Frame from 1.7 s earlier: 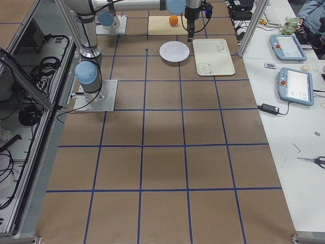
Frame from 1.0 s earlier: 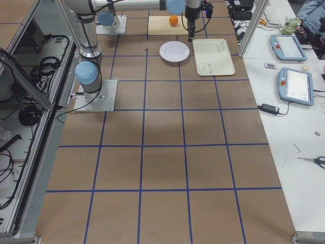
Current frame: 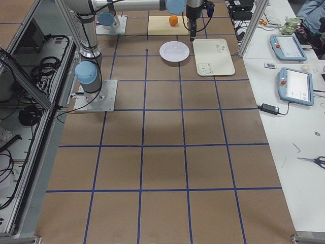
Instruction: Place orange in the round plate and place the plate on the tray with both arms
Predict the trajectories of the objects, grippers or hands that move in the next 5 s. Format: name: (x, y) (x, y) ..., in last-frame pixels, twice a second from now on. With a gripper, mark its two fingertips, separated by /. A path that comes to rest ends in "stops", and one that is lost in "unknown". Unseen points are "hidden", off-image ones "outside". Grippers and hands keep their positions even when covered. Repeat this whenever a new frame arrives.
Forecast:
orange: (174, 20) (174, 20) (174, 20) (174, 20) (174, 20) (174, 20) (174, 20) (175, 19) (183, 23) (181, 33) (178, 43)
left gripper: outside outside outside outside (173, 13)/(178, 17) (172, 16)/(178, 20) (172, 17)/(177, 21) (172, 16)/(177, 21) (180, 21)/(185, 25) (179, 28)/(185, 32) (177, 35)/(183, 40)

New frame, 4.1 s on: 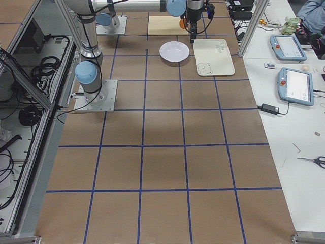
orange: (184, 24) (181, 34) (177, 44) (174, 50) (171, 51) hidden hidden hidden hidden hidden hidden
white round plate: (174, 51) (174, 51) (174, 51) (174, 51) (174, 51) (174, 51) (174, 51) (174, 51) (174, 51) (178, 49) (183, 47)
left gripper: (181, 21)/(186, 26) (179, 29)/(185, 33) (177, 36)/(183, 41) (176, 40)/(182, 45) outside outside outside outside outside outside outside
right gripper: (192, 43)/(192, 39) (192, 44)/(192, 40) (192, 44)/(192, 40) (190, 49)/(189, 45) (185, 59)/(184, 54) (180, 63)/(180, 58) (176, 66)/(176, 61) (174, 65)/(174, 61) (173, 63)/(173, 61) (177, 60)/(177, 58) (182, 57)/(182, 55)

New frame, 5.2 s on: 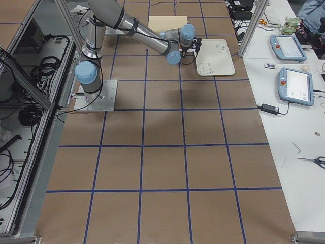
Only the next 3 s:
white round plate: (185, 46) (200, 48) (211, 50) (212, 51) stops
right gripper: (183, 56)/(183, 54) (198, 59)/(198, 57) (209, 62)/(209, 59) (211, 63)/(210, 59) (207, 60)/(206, 55) (193, 49)/(193, 44) (185, 42)/(184, 38)

